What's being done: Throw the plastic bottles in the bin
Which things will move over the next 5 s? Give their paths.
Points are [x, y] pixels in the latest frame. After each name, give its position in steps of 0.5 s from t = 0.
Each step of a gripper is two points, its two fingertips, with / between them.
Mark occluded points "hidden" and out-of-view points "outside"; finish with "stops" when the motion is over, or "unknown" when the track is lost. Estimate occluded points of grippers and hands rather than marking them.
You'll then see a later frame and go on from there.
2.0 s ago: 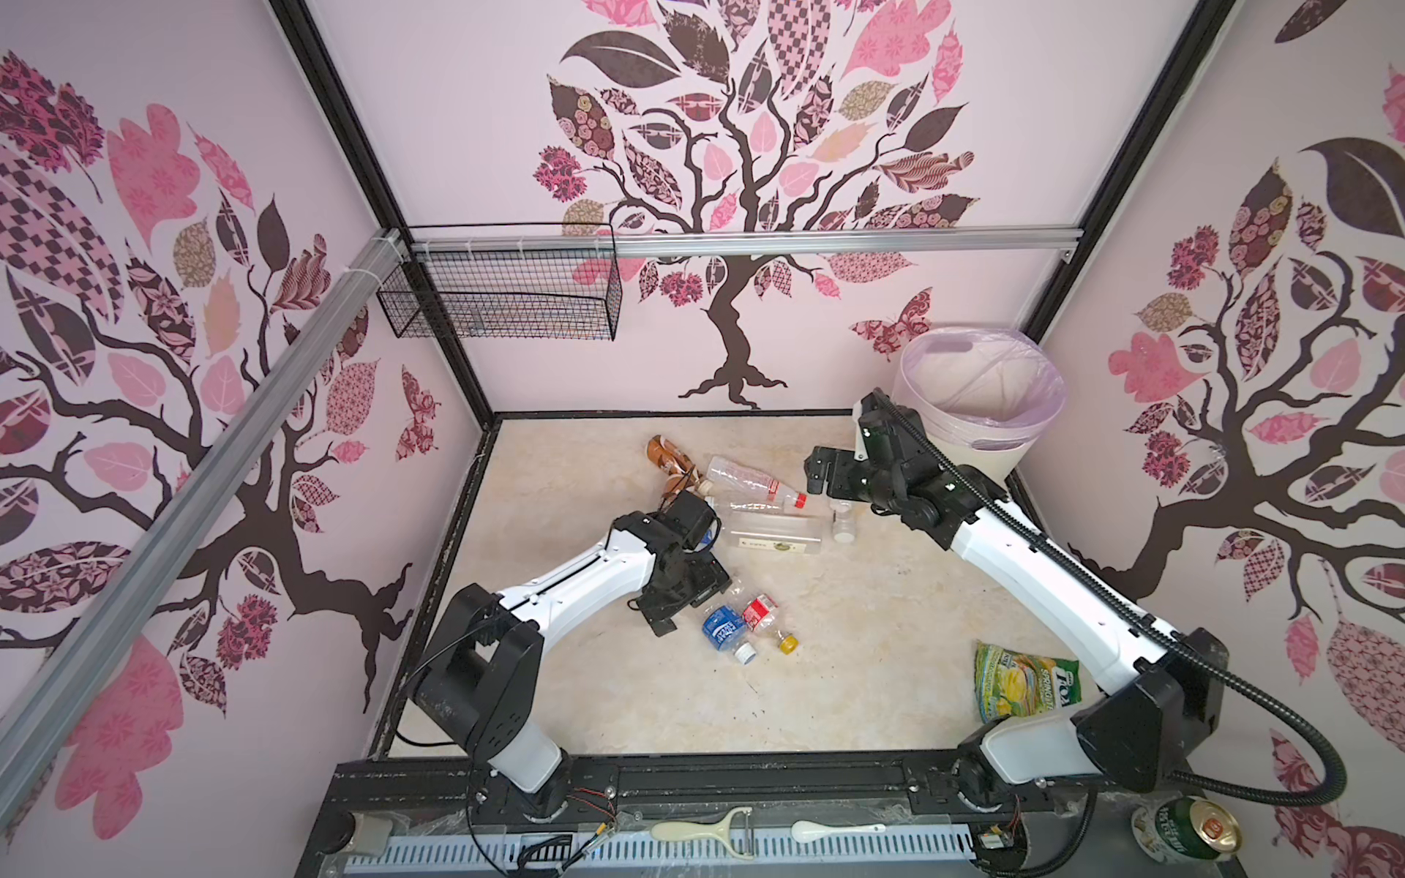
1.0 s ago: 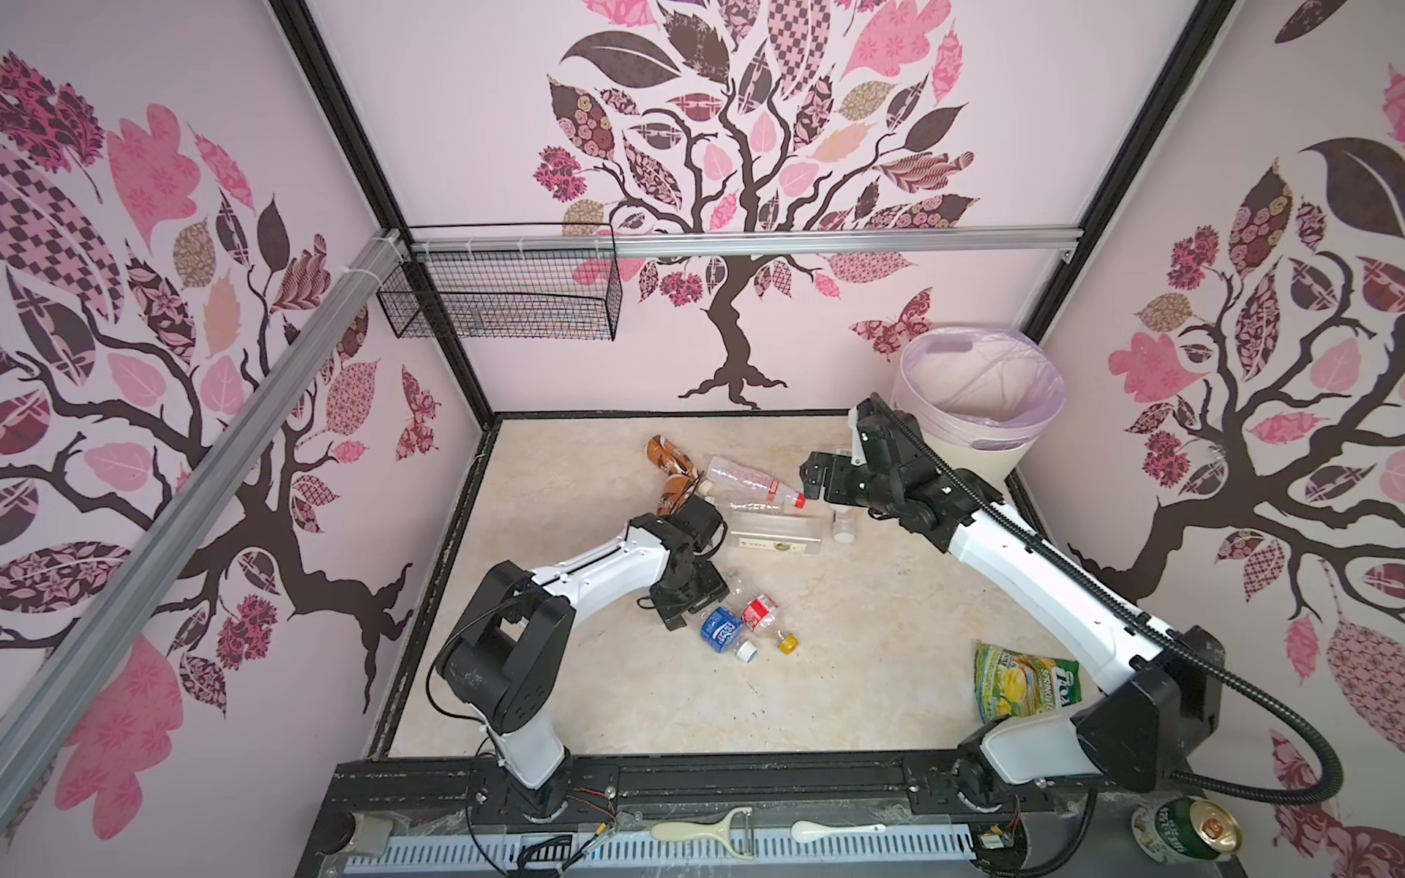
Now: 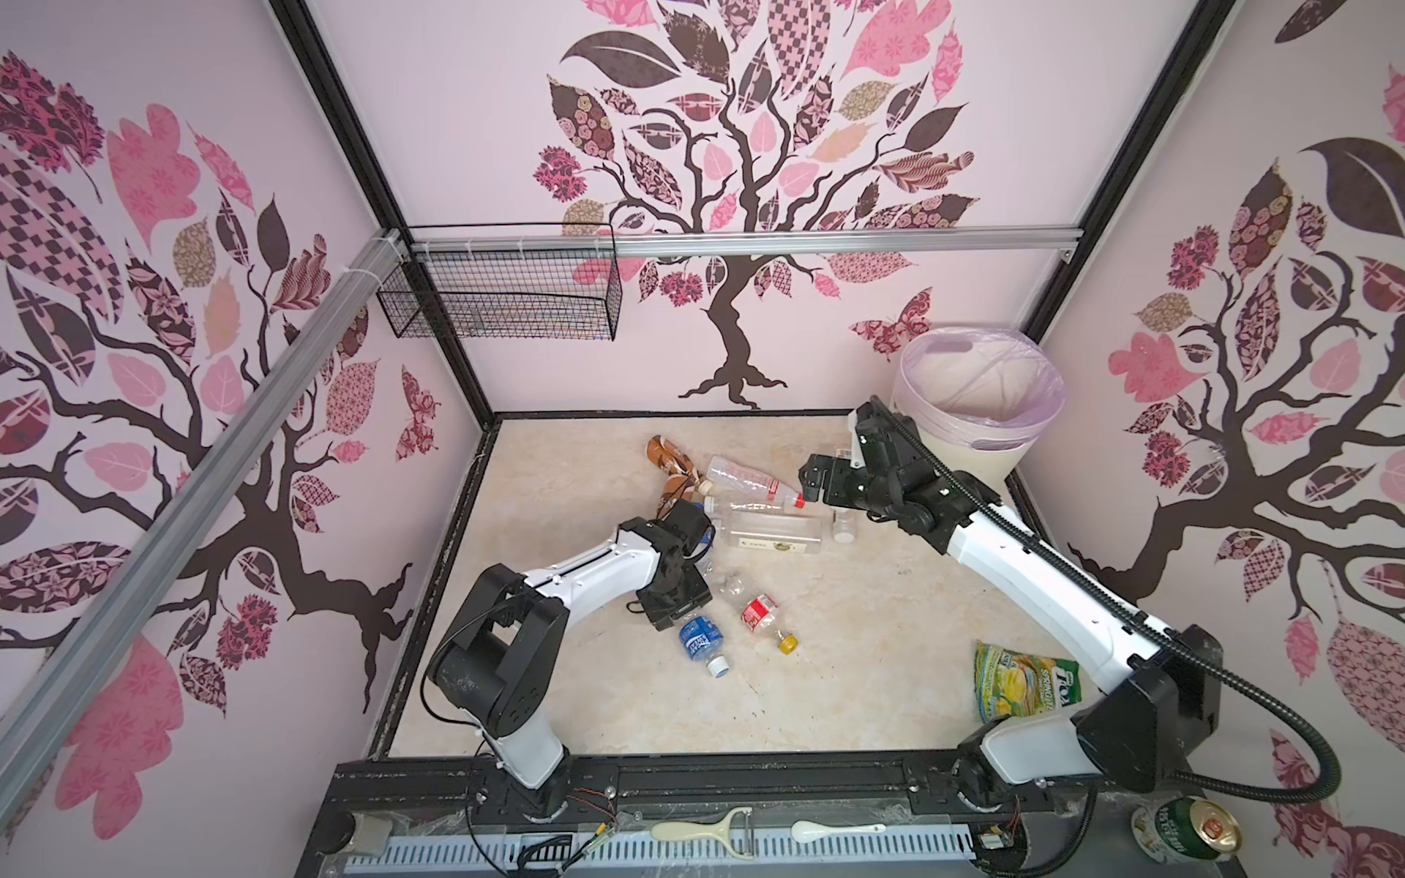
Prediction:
blue-label bottle with white cap: [696, 628] [689, 606] [695, 494] [720, 465] [744, 462] [759, 458] [778, 442] [895, 350] [1005, 239] hidden hidden
robot's left gripper: [672, 622]/[700, 606] [666, 595]/[694, 578] [663, 487]/[687, 463] [697, 453]/[718, 428] [732, 458]/[752, 433] [736, 459]/[759, 429] [708, 437]/[736, 388] [733, 389]/[757, 335] [780, 375]/[808, 322] [773, 395]/[799, 344] [753, 426]/[780, 376]
robot's right gripper: [800, 473]/[852, 481] [797, 473]/[849, 483] [785, 451]/[828, 469] [755, 456]/[791, 469] [743, 465]/[777, 476] [746, 466]/[770, 473] [765, 451]/[793, 458] [873, 354]/[910, 363] [981, 259]/[1035, 267] [934, 338]/[998, 350] [916, 326]/[982, 342]

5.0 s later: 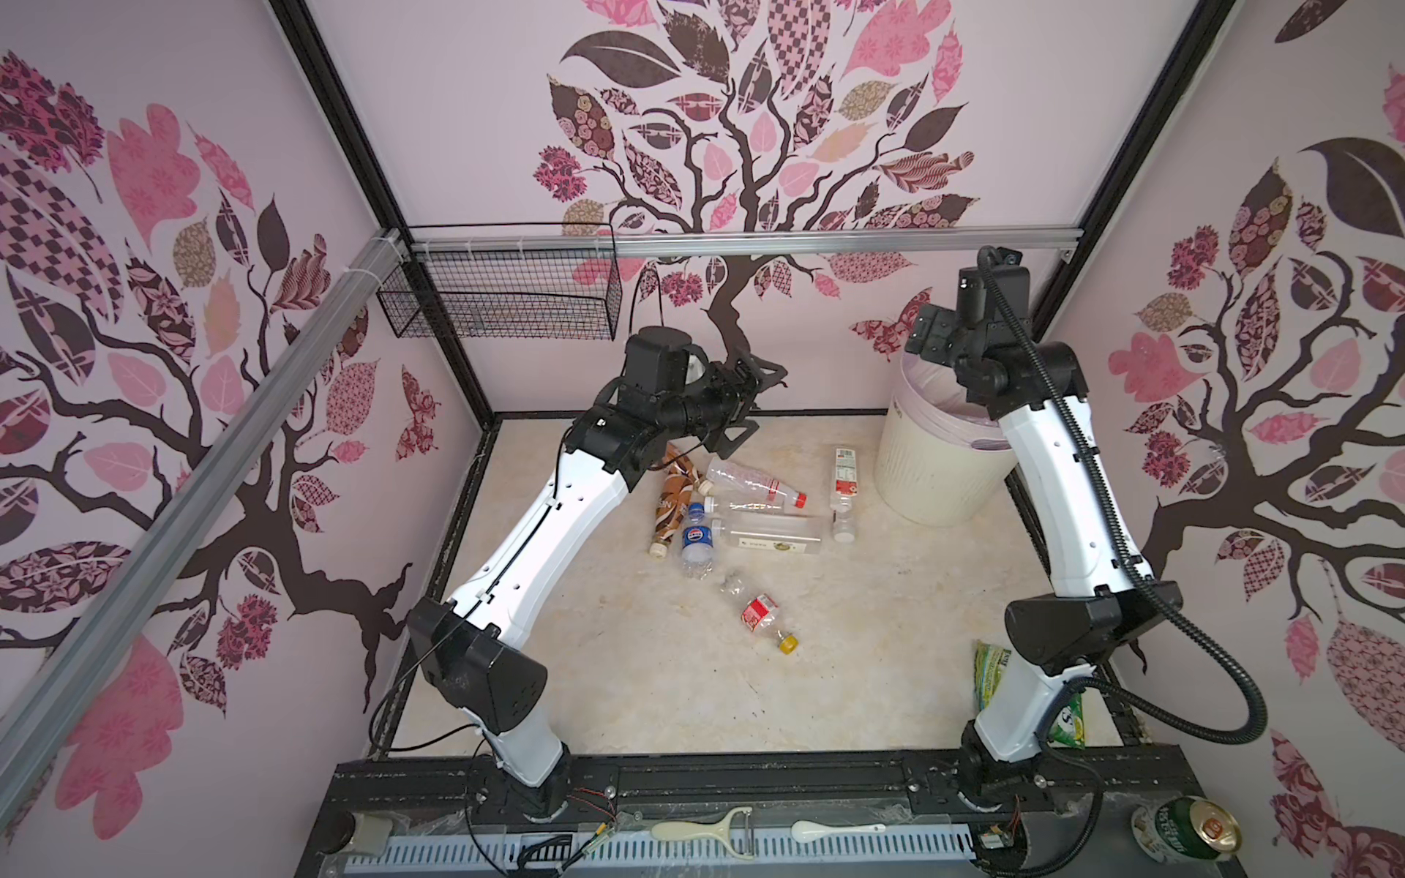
red-label bottle with yellow cap: [757, 612] [757, 612] [757, 612] [757, 612] [756, 613] [753, 615] [756, 583] [773, 512] [785, 484] stops
robot's left gripper: [756, 422]/[783, 371] [680, 500]/[711, 451] [703, 582]/[740, 537] [718, 605]/[761, 572] [719, 614]/[761, 586] [724, 612]/[754, 592] [730, 581]/[758, 564] [746, 483]/[771, 463] [759, 477]/[784, 456] [762, 477]/[785, 455] [748, 479]/[781, 445]
robot's right gripper: [924, 322]/[989, 340] [792, 438]/[853, 435] [799, 506]/[857, 502] [824, 532]/[884, 529] [836, 527]/[896, 522] [833, 531]/[893, 525] [831, 536]/[887, 534] [800, 533]/[848, 529] [781, 504]/[826, 501] [774, 498]/[804, 498] [776, 500]/[802, 500]

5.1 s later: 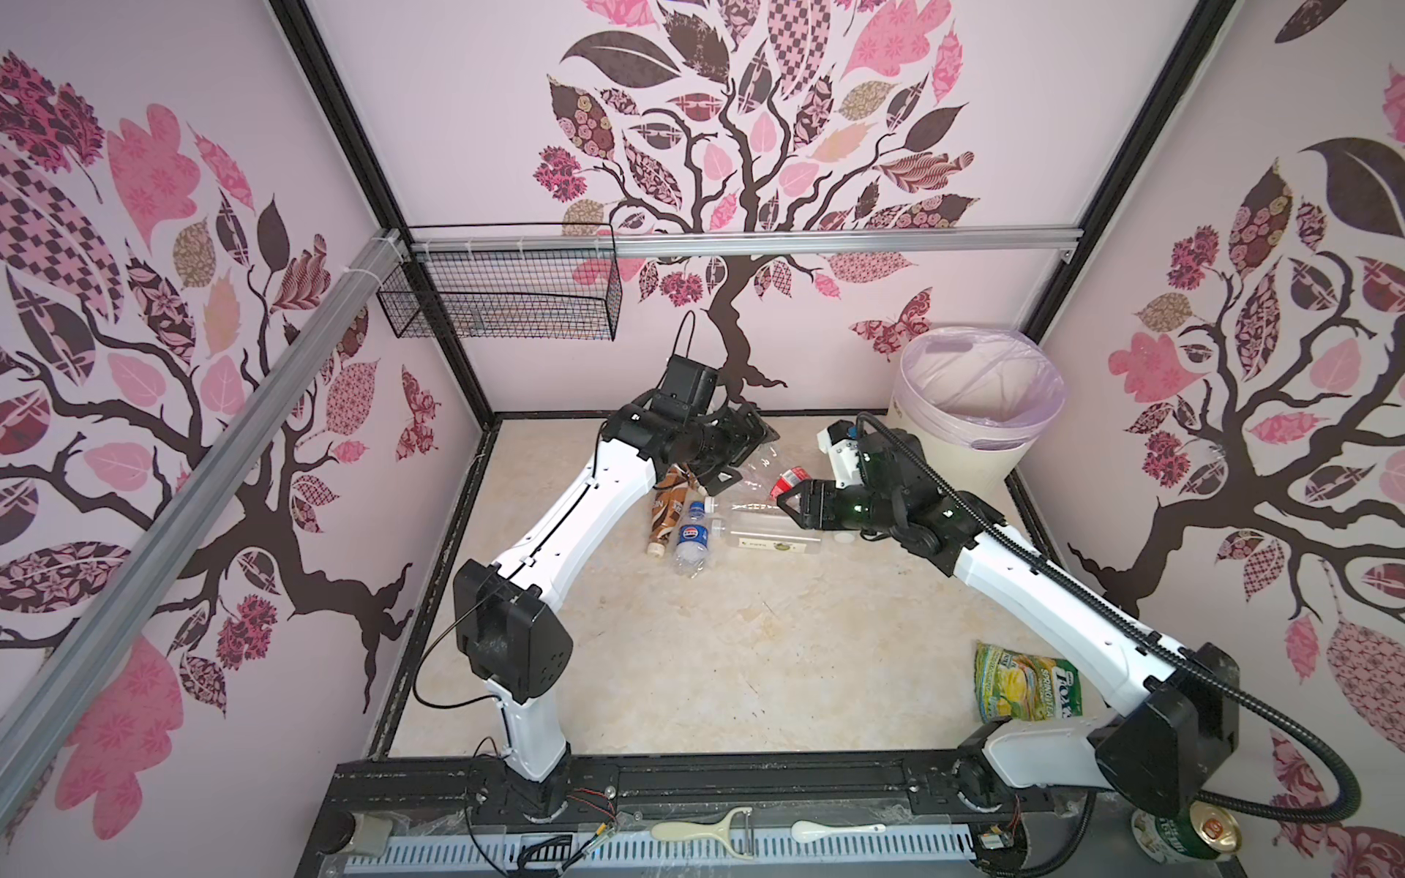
red-label bottle with yellow cap: [786, 483] [870, 376] [954, 293] [1021, 307] hidden hidden hidden hidden hidden hidden hidden
Pepsi bottle with blue cap: [692, 538] [692, 538] [692, 538] [692, 538] [692, 538] [692, 538] [692, 538] [692, 538] [692, 538] [695, 531] [705, 513]
robot's left gripper: [740, 474]/[776, 435] [752, 429]/[786, 380] [812, 389]/[844, 333] [818, 407]/[851, 354] [809, 419]/[844, 368] [722, 463]/[759, 417] [670, 537]/[717, 505] [663, 557]/[711, 542] [666, 557]/[707, 549] [674, 560]/[705, 556] [686, 541]/[717, 534]
robot's right gripper: [779, 500]/[806, 501] [813, 421]/[844, 425] [938, 286]/[984, 293] [970, 336]/[1032, 355] [976, 310]/[1040, 337] [837, 398]/[897, 408] [810, 478]/[865, 481] [811, 482]/[867, 485] [812, 504]/[867, 506] stops

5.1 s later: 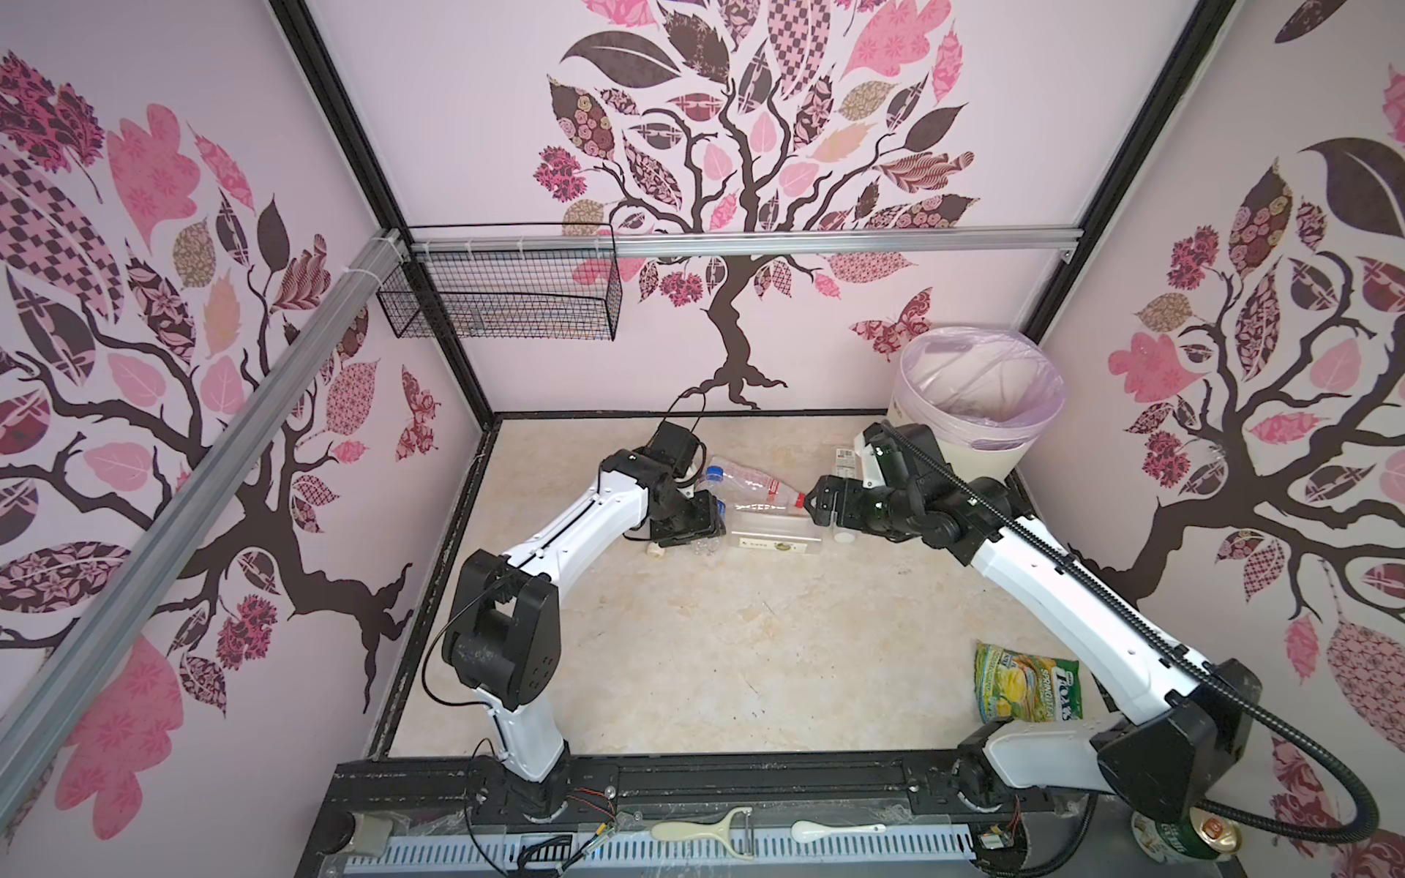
Pepsi bottle with blue cap: [707, 509] [760, 487] [786, 487] [796, 487] [802, 486] [828, 462] [936, 368] [971, 370] hidden hidden hidden
robot's left gripper: [691, 539]/[721, 532] [743, 518]/[771, 513] [774, 513]/[800, 506] [788, 517]/[813, 511] [788, 515]/[815, 507] [782, 490]/[828, 470] [814, 405]/[860, 374] [813, 416]/[861, 387] [791, 436]/[838, 405] [718, 466]/[763, 431] [639, 533]/[686, 508]
robot's right gripper: [805, 502]/[856, 513] [805, 454]/[851, 474] [795, 442]/[834, 463] [791, 443]/[819, 459] [795, 439]/[808, 447] [824, 412]/[837, 420] [969, 272]/[990, 281] [1042, 248]/[1067, 257] [963, 297]/[1024, 321] [882, 300]/[945, 318] [778, 426]/[835, 432]

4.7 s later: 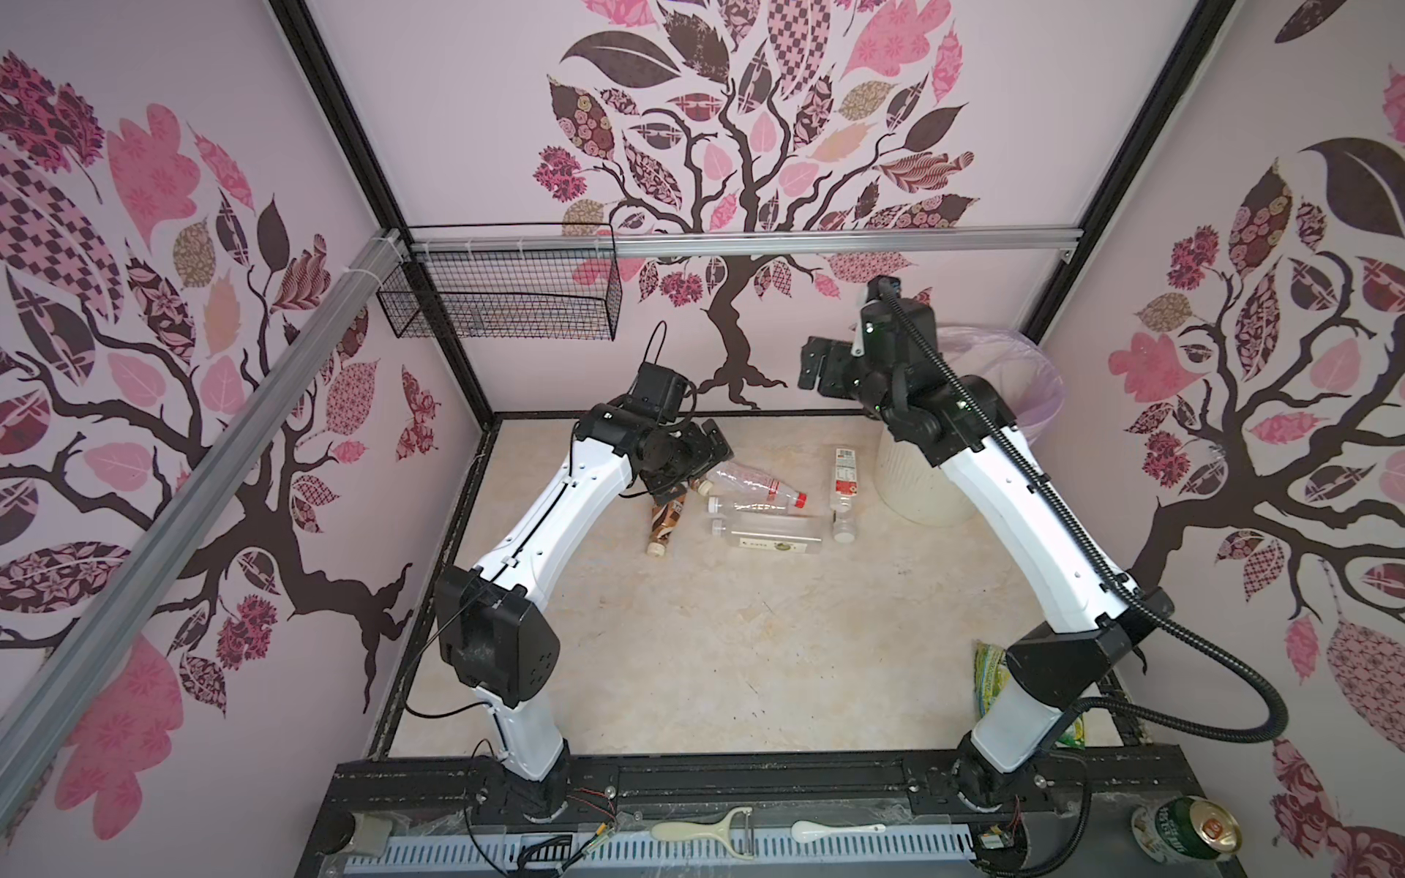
brown coffee bottle: [667, 514] [667, 514] [667, 514] [667, 514] [667, 514] [677, 509] [682, 495] [692, 477] [713, 468] [753, 475] [762, 471]
robot's left gripper: [685, 488]/[729, 454] [633, 549]/[680, 529] [637, 553]/[679, 542] [642, 544]/[679, 537] [648, 544]/[675, 539] [664, 548]/[685, 543] [678, 548]/[695, 544] [694, 533]/[711, 527] [720, 522]/[736, 515] [753, 538]/[769, 534] [755, 536]/[770, 533]
robot's right gripper: [806, 350]/[868, 359] [787, 440]/[844, 447] [794, 446]/[852, 452] [792, 452]/[849, 456] [787, 455]/[843, 461] [791, 473]/[846, 486] [798, 433]/[851, 453] [802, 421]/[849, 449] [772, 427]/[812, 456] [741, 435]/[777, 459] [740, 440]/[770, 462]

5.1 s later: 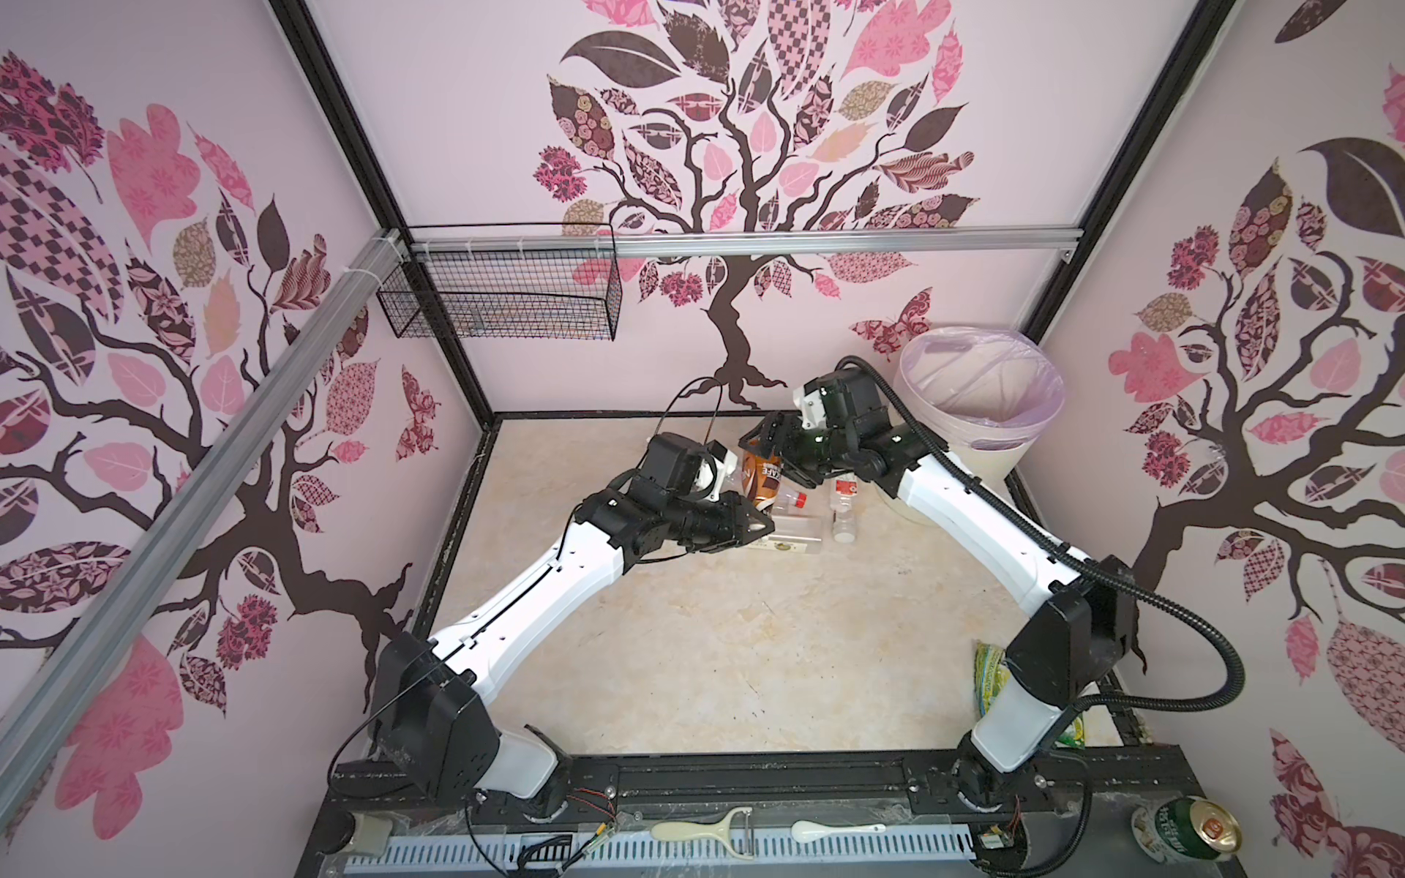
brown coffee bottle: [762, 470] [830, 427] [899, 384] [941, 366] [945, 387] hidden hidden hidden hidden hidden hidden
robot's left gripper: [757, 533]/[772, 529] [756, 528]/[777, 522] [764, 467]/[810, 445] [817, 425]/[866, 396] [815, 436]/[865, 408] [795, 436]/[842, 407] [771, 447]/[822, 418] [687, 523]/[735, 493] [669, 566]/[716, 533] stops
robot's right gripper: [739, 443]/[769, 465] [750, 445]/[774, 460] [857, 361]/[881, 378] [1005, 268]/[1042, 284] [1025, 247]/[1070, 269] [955, 314]/[1010, 342] [930, 298]/[985, 328] [815, 434]/[867, 445] [789, 498]/[837, 503] [778, 518]/[823, 522] [765, 528]/[809, 530]

